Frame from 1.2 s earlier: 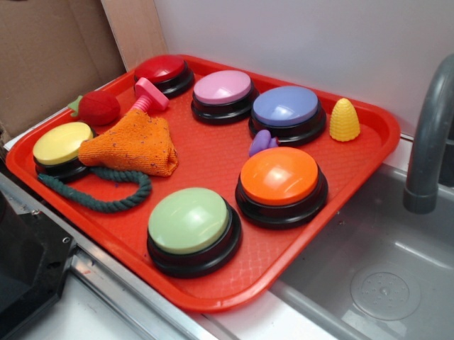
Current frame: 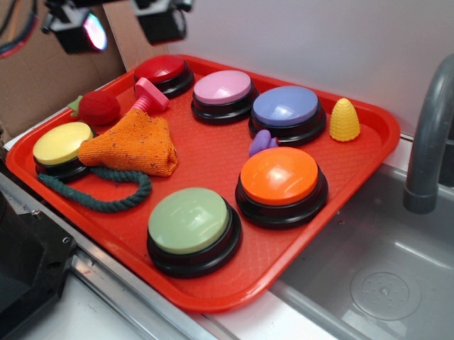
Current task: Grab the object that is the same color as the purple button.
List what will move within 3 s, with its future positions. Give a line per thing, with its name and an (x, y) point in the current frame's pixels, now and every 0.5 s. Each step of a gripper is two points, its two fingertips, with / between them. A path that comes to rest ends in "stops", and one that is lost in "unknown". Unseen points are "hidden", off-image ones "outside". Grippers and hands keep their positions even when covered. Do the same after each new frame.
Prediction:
robot's right gripper: (107, 57)/(169, 45) (192, 102)/(253, 90) (227, 126)/(285, 120) (239, 136)/(296, 132) (248, 147)/(305, 146) (251, 157)/(305, 156) (256, 152)/(290, 150)

